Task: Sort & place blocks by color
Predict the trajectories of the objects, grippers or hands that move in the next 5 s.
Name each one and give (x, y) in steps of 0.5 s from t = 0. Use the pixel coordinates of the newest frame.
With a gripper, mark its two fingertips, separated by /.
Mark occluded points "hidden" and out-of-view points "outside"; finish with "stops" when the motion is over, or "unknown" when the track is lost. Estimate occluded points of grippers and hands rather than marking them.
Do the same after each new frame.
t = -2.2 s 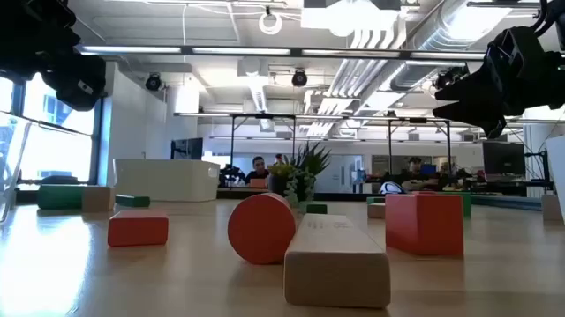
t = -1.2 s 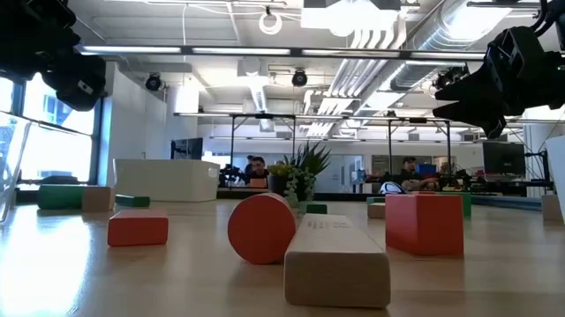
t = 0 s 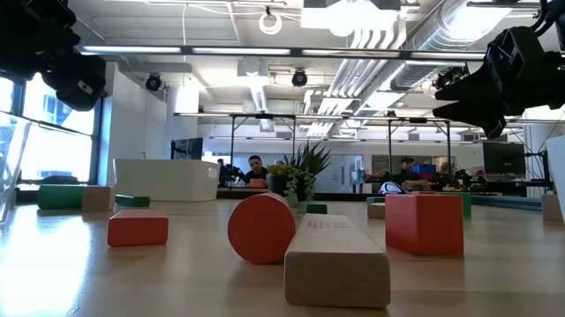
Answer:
robot's left gripper: (100, 62)/(78, 42) (100, 62)/(78, 42) (100, 62)/(78, 42) (110, 52)/(89, 34) (110, 52)/(91, 34) (113, 55)/(95, 37) (110, 54)/(92, 34) (116, 58)/(100, 39) stops
robot's right gripper: (434, 99)/(432, 113) (434, 99)/(432, 113) (434, 99)/(432, 113) (434, 99)/(432, 113) (435, 87)/(432, 105) (438, 30)/(431, 52) outside/(430, 5) (428, 65)/(439, 82) (433, 137)/(450, 144) (439, 178)/(458, 179) (445, 203)/(464, 201)

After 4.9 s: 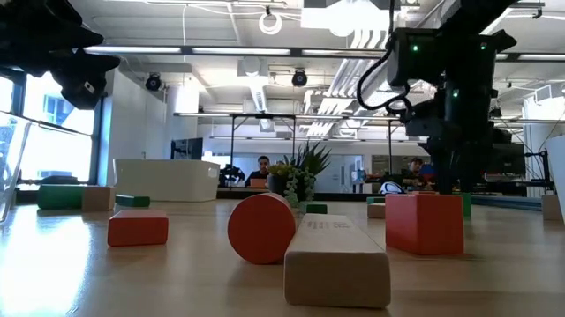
large green block: (454, 205) (449, 195) (444, 184) (441, 178) hidden hidden hidden hidden hidden hidden hidden
robot's left gripper: (117, 61)/(102, 42) (117, 65)/(102, 47) (116, 65)/(101, 47) (117, 65)/(102, 47) (117, 65)/(102, 47) (117, 65)/(102, 47) (117, 65)/(101, 47) (121, 70)/(109, 53) (121, 79)/(111, 66) (119, 95)/(112, 86) (128, 109)/(119, 97)
robot's right gripper: (444, 198)/(463, 196) (449, 211)/(463, 208) (453, 210)/(461, 209) (430, 141)/(437, 141) (475, 99)/(484, 100) outside outside outside outside outside outside

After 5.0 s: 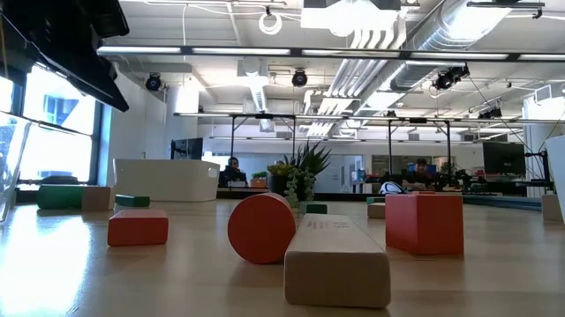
natural wooden cube: (98, 199) (98, 199) (98, 199) (98, 199) (117, 198) (118, 198) (123, 198) (133, 185) (194, 135) (205, 118) (193, 132)
robot's left gripper: (128, 109)/(119, 97) (127, 133)/(121, 123) (119, 164)/(115, 160) (109, 185)/(105, 184) (107, 200)/(102, 203) (118, 204)/(119, 207) (124, 202)/(127, 205) (132, 196)/(133, 196) (210, 132)/(213, 131) (201, 123)/(206, 124) (190, 137)/(195, 137)
robot's right gripper: outside (543, 78)/outside (522, 87)/(545, 84) (514, 90)/(538, 86) (515, 90)/(538, 86) (515, 90)/(538, 86) (515, 90)/(538, 86) (499, 87)/(520, 84) (460, 92)/(477, 87) (444, 102)/(451, 92) (424, 110)/(432, 99)

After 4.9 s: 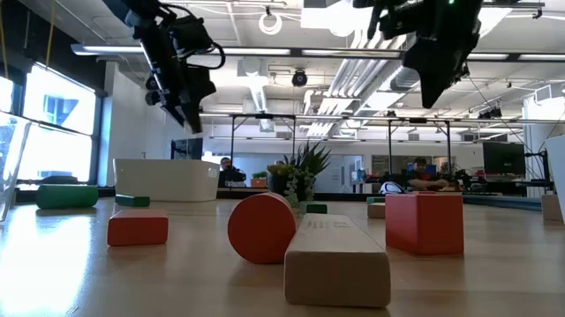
natural wooden cube: (193, 128) (190, 148) hidden hidden hidden hidden hidden hidden hidden hidden hidden
robot's left gripper: (191, 131)/(196, 132) (187, 158)/(192, 158) (181, 160)/(190, 160) (183, 153)/(193, 152) (154, 119)/(162, 116) (133, 102)/(141, 95) (137, 98)/(144, 90) stops
robot's right gripper: (427, 109)/(435, 97) (417, 119)/(424, 107) (369, 131)/(380, 128) (318, 105)/(336, 114) (279, 70)/(297, 87) (238, 18)/(255, 47) (238, 91)/(261, 104) (245, 132)/(271, 141) (251, 155)/(279, 164) (250, 196)/(279, 202) (256, 211)/(286, 214)

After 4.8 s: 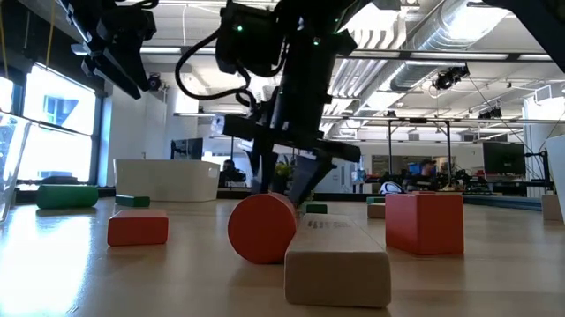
flat red block: hidden (281, 210) (264, 187) (229, 135) (199, 92) (193, 83) (189, 72) (190, 64) (190, 65) (174, 64) (133, 60)
robot's left gripper: (140, 97)/(147, 91) (140, 97)/(147, 91) (140, 97)/(146, 89) (151, 90)/(160, 77) (168, 85)/(181, 70) (171, 84)/(187, 66) (175, 80)/(191, 61) (181, 75)/(192, 60) (185, 70)/(192, 61) (185, 70)/(188, 67) (157, 66)/(159, 62)
robot's right gripper: (258, 206)/(288, 210) (273, 213)/(293, 214) (253, 187)/(264, 188) (210, 110)/(217, 112) (197, 95)/(201, 95) (194, 87)/(198, 87) (184, 62)/(189, 64) (189, 64)/(195, 66) (187, 63)/(194, 65) (185, 63)/(195, 67) (194, 67)/(206, 71)

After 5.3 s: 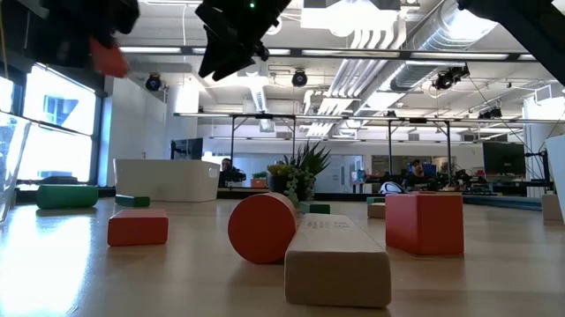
robot's left gripper: (100, 55)/(102, 50) outside outside outside outside (131, 71)/(135, 52) (179, 74)/(185, 66) (183, 75)/(187, 71) (186, 72)/(189, 69) stops
robot's right gripper: (203, 75)/(214, 78) (210, 82)/(221, 85) (224, 95)/(234, 97) (238, 105)/(246, 108) (256, 112)/(263, 117) (278, 119)/(286, 124) (287, 119)/(303, 126) (285, 126)/(307, 130) (289, 172)/(315, 173) (298, 209)/(325, 208) (315, 221)/(325, 221)

